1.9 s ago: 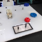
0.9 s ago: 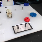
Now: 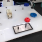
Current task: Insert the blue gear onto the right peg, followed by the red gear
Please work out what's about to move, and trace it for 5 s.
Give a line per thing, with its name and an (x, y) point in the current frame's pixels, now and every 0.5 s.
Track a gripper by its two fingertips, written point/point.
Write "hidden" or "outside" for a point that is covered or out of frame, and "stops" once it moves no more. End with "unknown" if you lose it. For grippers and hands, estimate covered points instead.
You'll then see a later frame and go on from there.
blue gear: (34, 15) (34, 15) (34, 15) (34, 15) (34, 15) (34, 15) (35, 15) (35, 14) (35, 13) (35, 13) (33, 15)
robot gripper: (33, 8)/(41, 7) (33, 13)/(41, 11) (32, 14)/(41, 13) (32, 15)/(40, 14) (31, 17)/(40, 15) (32, 16)/(39, 15) (33, 16)/(39, 15) (33, 16)/(39, 14) (32, 15)/(39, 14) (31, 15)/(39, 13) (29, 18)/(37, 16)

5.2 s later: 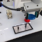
blue gear: (32, 17) (30, 22) (29, 23) (28, 24) (28, 24) (28, 24) (27, 24) (27, 25) (26, 26) (26, 27) (26, 27)
robot gripper: (28, 19)/(36, 17) (26, 25)/(35, 23) (25, 26)/(33, 24) (24, 26)/(33, 25) (24, 26)/(32, 25) (24, 26)/(32, 24) (23, 26)/(32, 25) (23, 27)/(31, 25) (22, 28)/(31, 27) (22, 29)/(32, 26) (22, 26)/(33, 23)

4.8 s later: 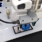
red gear: hidden hidden (27, 20) (27, 20) (27, 20) (27, 20) (27, 20) (29, 18) (31, 17) (31, 20) (30, 22)
robot gripper: (22, 28)/(33, 26) (22, 23)/(33, 21) (22, 19)/(33, 17) (22, 20)/(32, 17) (22, 22)/(31, 20) (23, 22)/(31, 20) (25, 22)/(30, 20) (26, 20)/(31, 18) (28, 19)/(33, 18) (28, 22)/(34, 20) (27, 24)/(33, 23)

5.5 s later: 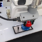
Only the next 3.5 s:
red gear: (29, 24) (29, 23) (28, 23) (27, 23) (27, 23) (27, 22) (27, 24) (26, 26)
robot gripper: (26, 26)/(32, 24) (26, 25)/(32, 24) (25, 25)/(31, 23) (24, 25)/(31, 24) (24, 25)/(30, 23) (24, 24)/(31, 23) (24, 26)/(30, 25) (23, 27)/(29, 26)

